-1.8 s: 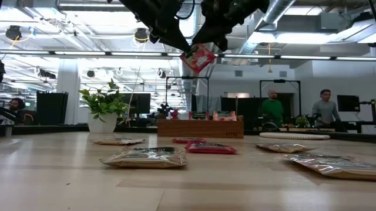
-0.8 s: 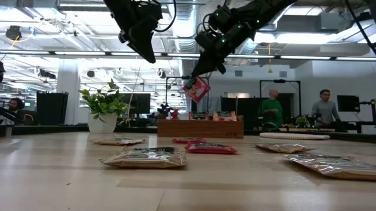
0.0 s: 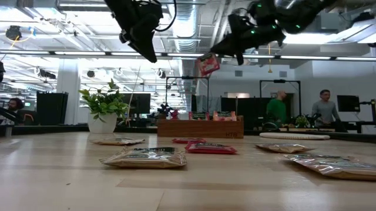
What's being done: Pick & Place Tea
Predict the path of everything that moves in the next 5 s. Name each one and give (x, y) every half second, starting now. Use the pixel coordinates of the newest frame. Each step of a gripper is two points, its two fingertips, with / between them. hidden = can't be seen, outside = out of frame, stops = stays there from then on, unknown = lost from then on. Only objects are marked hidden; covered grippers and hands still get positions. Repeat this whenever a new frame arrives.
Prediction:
red tea packet: (208, 64) (202, 91) (199, 107) (199, 109) (199, 111) (198, 115) stops
robot's left gripper: (154, 61)/(156, 61) (160, 59)/(161, 59) (160, 59)/(162, 58) (160, 59)/(162, 58) (160, 58)/(162, 58) (160, 58)/(162, 58) (160, 59)/(162, 58) (160, 59)/(162, 58) (162, 57)/(164, 57) (164, 56)/(166, 55) (168, 53)/(169, 52)
robot's right gripper: (209, 50)/(209, 50) (203, 77)/(203, 77) (201, 94)/(201, 94) (202, 96)/(202, 96) (202, 96)/(202, 96) (202, 96)/(204, 99) (200, 99)/(202, 101) (203, 100)/(205, 101) (202, 100)/(203, 101) (200, 98)/(201, 99) (204, 99)/(205, 101)

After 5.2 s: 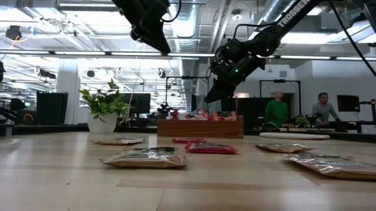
red tea packet: (198, 115) (198, 115) (198, 115) (198, 115) (198, 116) (198, 116) (198, 117) (199, 117) (200, 115) (192, 105) (195, 93)
robot's right gripper: (205, 101)/(206, 102) (200, 97)/(202, 99) (191, 89)/(193, 91) (202, 96)/(203, 98) (199, 106)/(200, 107) (201, 106)/(201, 108) (199, 109)/(200, 111) (197, 109)/(197, 110) (198, 108)/(198, 108) (190, 93)/(190, 93) (194, 89)/(194, 89)

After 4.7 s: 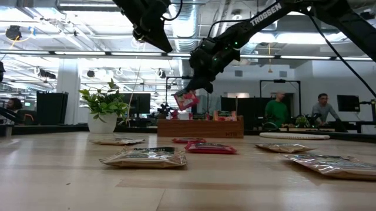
red tea packet: (186, 99) (200, 89) (203, 96) (200, 106) (199, 112) (200, 116) (200, 117) (200, 123) stops
robot's left gripper: (170, 51)/(171, 51) (169, 52)/(170, 51) (171, 50)/(173, 49) (173, 48)/(174, 48) (173, 48)/(174, 48) (173, 48)/(175, 48) (173, 48)/(175, 48) (173, 48)/(175, 48) (168, 54)/(169, 52) (145, 82)/(147, 82) (134, 75)/(136, 73)
robot's right gripper: (186, 89)/(186, 89) (201, 80)/(201, 80) (205, 82)/(205, 82) (207, 93)/(207, 93) (201, 102)/(201, 102) (203, 105)/(203, 105) (203, 104)/(203, 105) (201, 100)/(203, 102) (221, 79)/(219, 83) (205, 113)/(204, 114) (206, 131)/(204, 132)

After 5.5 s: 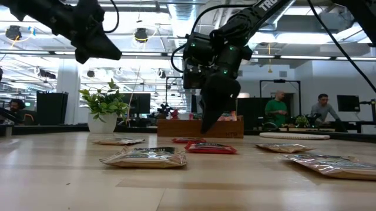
red tea packet: (189, 141) (187, 141) (189, 141) (187, 121) (188, 106) (199, 110) (201, 111) (200, 116) (199, 120) (199, 123) (199, 123)
robot's right gripper: (204, 133)/(203, 133) (204, 145)/(204, 146) (205, 148)/(205, 148) (210, 137)/(210, 137) (200, 92)/(200, 92) (208, 98)/(208, 98) (210, 100)/(210, 100) (210, 109)/(210, 109) (210, 115)/(210, 115) (205, 108)/(205, 108) (210, 111)/(210, 111)

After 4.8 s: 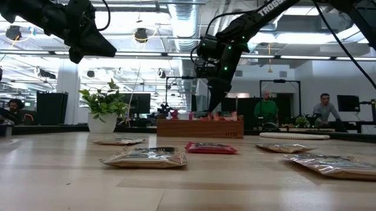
red tea packet: (211, 148) (211, 148) (211, 148) (211, 148) (211, 148) (211, 148) (210, 148) (213, 147) (220, 145) (208, 122) (200, 106)
robot's right gripper: (210, 111)/(210, 111) (209, 111)/(209, 111) (208, 105)/(209, 105) (226, 94)/(223, 99) (227, 116)/(223, 119) (218, 123)/(215, 125) (220, 145)/(217, 146) (220, 150)/(219, 150) (220, 149)/(220, 149) (209, 105)/(209, 105) (203, 92)/(203, 92)

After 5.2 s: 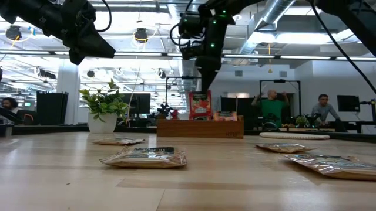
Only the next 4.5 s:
red tea packet: (200, 104) (201, 110) (201, 114) (200, 114) (200, 116) (200, 120) (200, 124) stops
robot's left gripper: (115, 55)/(115, 51) (115, 55)/(115, 52) (115, 55)/(115, 52) (115, 55)/(116, 52) (115, 55)/(116, 52) (115, 55)/(115, 52) (107, 50)/(106, 45) (99, 55)/(98, 49) (66, 77)/(66, 74) outside
robot's right gripper: (203, 93)/(203, 93) (205, 99)/(205, 99) (204, 103)/(204, 103) (204, 103)/(204, 103) (202, 103)/(202, 103) (214, 105)/(214, 105) (230, 74)/(228, 77) (271, 49)/(271, 49) (286, 52)/(285, 52) (286, 50)/(286, 51)

